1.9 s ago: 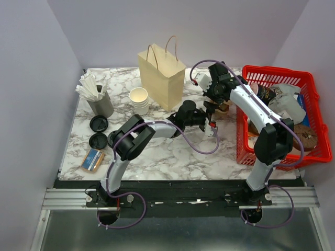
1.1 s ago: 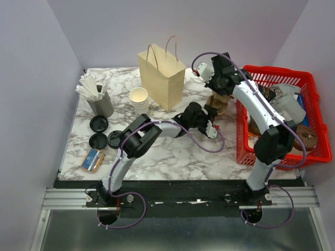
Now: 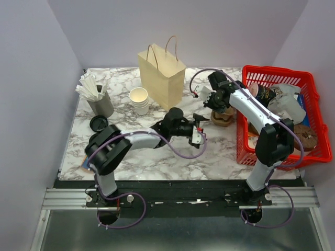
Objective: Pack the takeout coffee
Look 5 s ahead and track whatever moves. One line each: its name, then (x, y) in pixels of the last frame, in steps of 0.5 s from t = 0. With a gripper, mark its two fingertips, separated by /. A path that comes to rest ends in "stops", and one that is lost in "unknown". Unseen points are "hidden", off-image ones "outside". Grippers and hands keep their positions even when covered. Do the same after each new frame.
brown pulp cup carrier: (222, 112) (207, 128) (208, 129) (208, 130) (208, 130) (208, 127) (208, 124) (207, 124) (206, 126) stops
brown pulp cup carrier: (222, 114) (207, 130) (208, 132) (208, 132) (208, 132) (208, 130) (208, 127) (207, 126) (206, 128) stops
robot's left gripper: (209, 121)/(207, 139) (179, 116)/(183, 135) (171, 116)/(177, 134) (161, 120)/(170, 137) (159, 121)/(169, 137) (159, 121)/(169, 137) (161, 123)/(170, 138) (172, 120)/(183, 129) (179, 113)/(190, 118) (182, 115)/(190, 121) (185, 113)/(192, 119)
robot's right gripper: (218, 112)/(218, 112) (211, 141)/(210, 138) (197, 121)/(203, 112) (201, 121)/(208, 116) (202, 127)/(210, 123) (204, 129)/(211, 125) (205, 123)/(210, 121) (204, 125)/(207, 121) (202, 127)/(205, 123) stops

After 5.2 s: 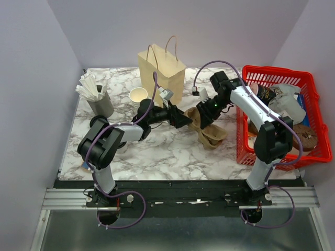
brown pulp cup carrier: (206, 126) (206, 126) (206, 126) (207, 124) (209, 119) (199, 120) (193, 126) (188, 127) stops
brown pulp cup carrier: (206, 129) (206, 129) (206, 129) (208, 128) (210, 125) (204, 130) (205, 128) (205, 127) (208, 126) (215, 123) (215, 123)
robot's left gripper: (186, 113)/(192, 120) (187, 115)/(192, 123) (188, 114)/(192, 122) (188, 115)/(192, 123) (189, 116)/(193, 122) (185, 115)/(191, 119) (183, 118)/(189, 121) (176, 118)/(184, 119) (169, 111)/(178, 117) (163, 114)/(172, 122) (159, 111)/(169, 121)
robot's right gripper: (202, 127)/(205, 124) (202, 127)/(205, 125) (201, 127)/(204, 125) (203, 125)/(206, 122) (205, 122)/(208, 119) (204, 116)/(204, 116) (205, 116)/(206, 115) (208, 116)/(209, 115) (203, 123)/(203, 123) (221, 112)/(221, 112) (197, 117)/(199, 116)

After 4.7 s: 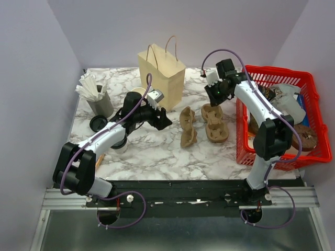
brown pulp cup carrier: (188, 127) (188, 127) (188, 127) (188, 127) (188, 127) (188, 127) (192, 132) (198, 140) (206, 152) (210, 157) (211, 156)
brown pulp cup carrier: (215, 123) (215, 123) (215, 123) (216, 122) (218, 117) (219, 115) stops
robot's left gripper: (163, 114)/(172, 122) (154, 108)/(164, 118) (147, 106)/(157, 115) (145, 105)/(156, 113) (145, 105)/(156, 113) (145, 104)/(156, 113) (144, 104)/(155, 113) (144, 107)/(155, 116) (144, 107)/(155, 116) (143, 101)/(155, 111) (124, 87)/(138, 98)
robot's right gripper: (211, 106)/(213, 104) (203, 130)/(203, 130) (209, 139)/(209, 139) (212, 141)/(212, 141) (215, 116)/(215, 116) (195, 125)/(202, 120) (192, 132)/(195, 131) (204, 140)/(204, 140) (218, 154)/(218, 154) (208, 130)/(216, 123) (178, 85)/(185, 75)

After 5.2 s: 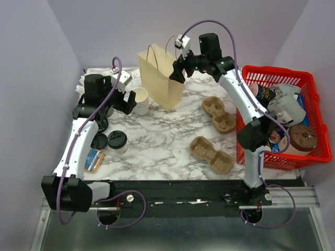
paper bag with handles: (162, 77) (162, 77) (166, 78) (180, 83) (173, 100) (165, 115) stops
robot's left gripper: (121, 93)/(136, 103) (122, 99)/(136, 108) (123, 101)/(137, 110) (124, 99)/(138, 108) (122, 85)/(137, 95) (128, 84)/(140, 99) (144, 77)/(150, 95) (154, 88)/(155, 99) (157, 92)/(157, 97) (160, 93)/(160, 96) (163, 95)/(163, 96)
robot's right gripper: (170, 77)/(177, 65) (160, 79)/(166, 67) (166, 75)/(166, 75) (186, 83)/(186, 83) (185, 111)/(185, 111) (177, 120)/(176, 118) stops

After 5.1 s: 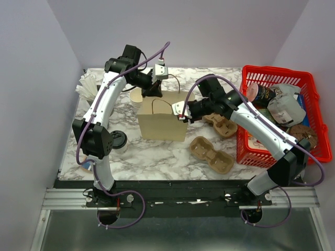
paper bag with handles: (164, 115) (167, 119) (165, 125) (162, 122) (160, 121) (158, 120) stops
robot's left gripper: (163, 96)/(163, 96) (161, 100)/(161, 100) (157, 108)/(157, 108) (153, 104)/(153, 104) (148, 101)/(148, 101) stops
robot's right gripper: (180, 120)/(178, 116) (202, 127)/(204, 112) (209, 151)/(211, 143) (209, 154)/(213, 148) (209, 157)/(213, 152) (208, 159)/(212, 152) (207, 155)/(213, 149) (208, 157)/(213, 150) (208, 157)/(213, 151) (207, 158)/(213, 151) (210, 156)/(213, 152)

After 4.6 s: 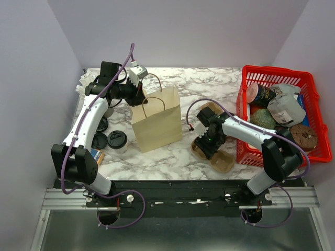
brown pulp cup carrier: (213, 155) (214, 153) (214, 141) (207, 97) (179, 84) (173, 93) (175, 104) (179, 114) (183, 120) (186, 119) (188, 119)
paper bag with handles: (157, 119) (156, 119) (159, 118) (161, 118) (168, 119) (171, 119) (172, 118) (174, 118) (180, 119) (187, 118) (189, 118)
robot's left gripper: (148, 101)/(148, 101) (147, 101)/(147, 101) (148, 101)/(148, 101) (149, 101)/(149, 101) (158, 103)/(158, 103) (161, 104)/(161, 104) (160, 103)/(160, 103) (162, 105)/(162, 105) (164, 105)/(165, 107) (164, 102)/(166, 105) (163, 101)/(167, 106)
robot's right gripper: (208, 158)/(214, 151) (210, 156)/(214, 152) (210, 144)/(213, 139) (203, 92)/(207, 86) (175, 78)/(176, 71) (173, 101)/(173, 94) (175, 107)/(174, 101) (180, 120)/(178, 113) (178, 120)/(176, 113) (184, 118)/(183, 112) (188, 119)/(187, 113)

